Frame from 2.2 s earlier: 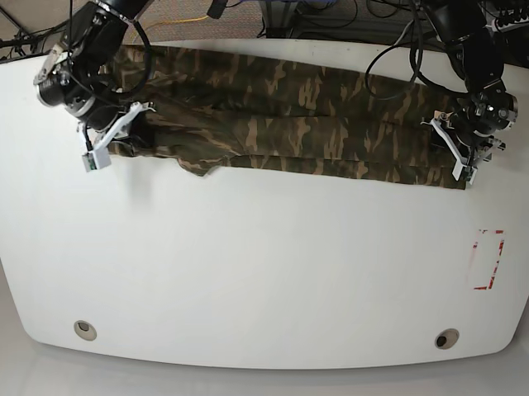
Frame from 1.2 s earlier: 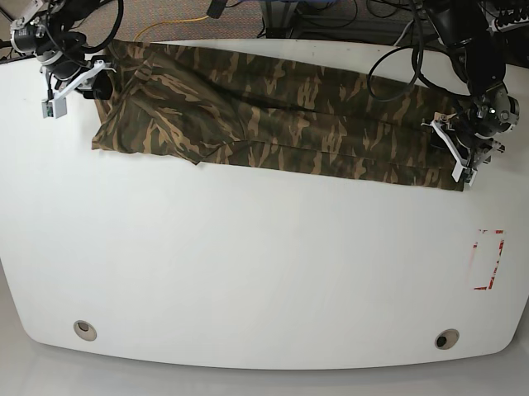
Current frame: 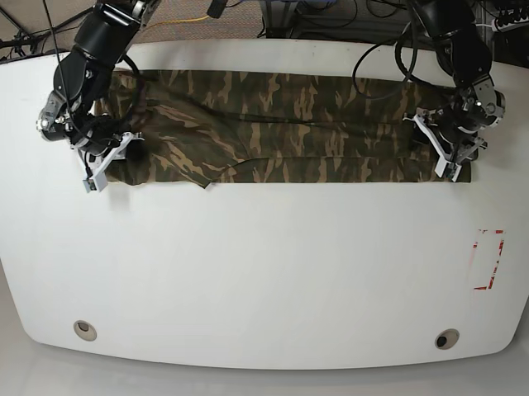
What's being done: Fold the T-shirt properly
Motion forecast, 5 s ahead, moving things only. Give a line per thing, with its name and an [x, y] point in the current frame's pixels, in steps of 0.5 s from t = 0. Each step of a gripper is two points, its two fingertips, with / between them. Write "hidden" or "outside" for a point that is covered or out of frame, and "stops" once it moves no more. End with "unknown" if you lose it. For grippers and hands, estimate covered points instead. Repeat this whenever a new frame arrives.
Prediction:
camouflage T-shirt: [283, 127] [283, 127] [283, 126] [270, 127] [254, 128] [239, 129] [233, 129] [229, 128] stops
robot's left gripper: [440, 160]/[418, 153] [480, 164]/[448, 161] [482, 142]/[453, 143] [460, 143]/[441, 143] [425, 151]/[422, 150] [312, 174]/[309, 172] [282, 164]/[279, 161] [236, 180]/[220, 151] [336, 161]/[325, 150] [334, 134]/[332, 132] [338, 134]/[336, 133]
robot's right gripper: [139, 158]/[130, 158] [131, 162]/[122, 162] [134, 163]/[126, 163] [135, 163]/[126, 163] [135, 164]/[126, 163] [136, 164]/[127, 164] [136, 164]/[127, 164] [139, 165]/[130, 164] [103, 187]/[76, 182] [101, 152]/[79, 142] [155, 148]/[129, 143]

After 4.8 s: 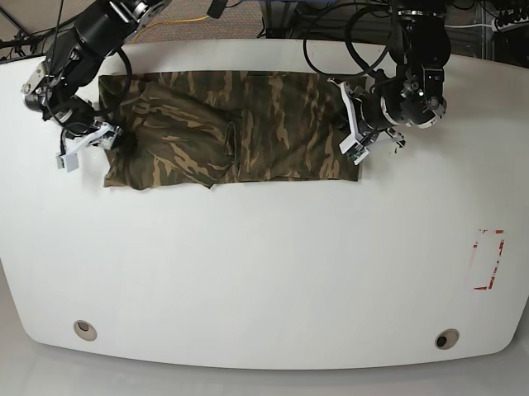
camouflage T-shirt: [229, 128] [223, 128] [229, 139] [254, 156] [274, 154] [281, 147] [283, 144] [283, 144] [283, 148] [301, 162] [341, 169]
robot's left gripper: [338, 134]/[336, 133] [336, 133]/[335, 132] [324, 140]/[322, 139] [310, 146]/[308, 145] [312, 145]/[310, 144] [354, 185]/[340, 181] [455, 181]/[441, 177] [351, 159]/[338, 150] [320, 146]/[308, 137] [355, 194]/[343, 186] [386, 235]/[373, 227]
robot's right gripper: [128, 154]/[106, 145] [144, 140]/[140, 139] [122, 161]/[119, 161] [227, 177]/[225, 177] [288, 167]/[276, 175] [279, 150]/[253, 177] [268, 146]/[236, 170] [250, 202]/[238, 209] [248, 214]/[239, 219] [236, 178]/[227, 183] [299, 143]/[292, 151]

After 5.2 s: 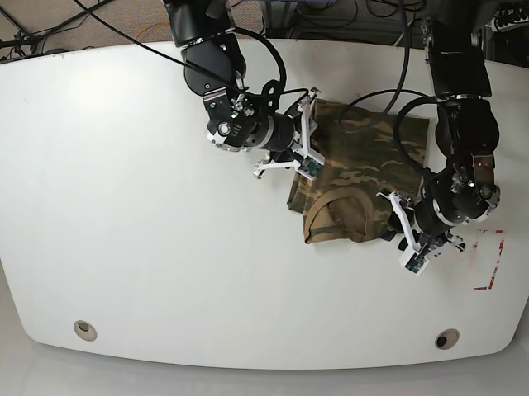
camouflage T-shirt: [362, 171] [362, 171] [370, 173] [487, 142] [519, 133] stops
robot's left gripper: [399, 254]/[385, 245] [384, 224]/[351, 217] [389, 189]/[357, 183] [516, 156]/[488, 155] outside [501, 197]/[472, 194] [433, 154]/[403, 148] [415, 54]/[384, 48] outside outside [384, 9]/[369, 7]
robot's right gripper: [322, 144]/[315, 153] [253, 182]/[245, 189] [230, 175]/[220, 181] [218, 161]/[209, 168] [216, 156]/[206, 163] [167, 181]/[157, 187] [118, 132]/[108, 134] [125, 46]/[116, 47] outside outside [192, 4]/[185, 4]

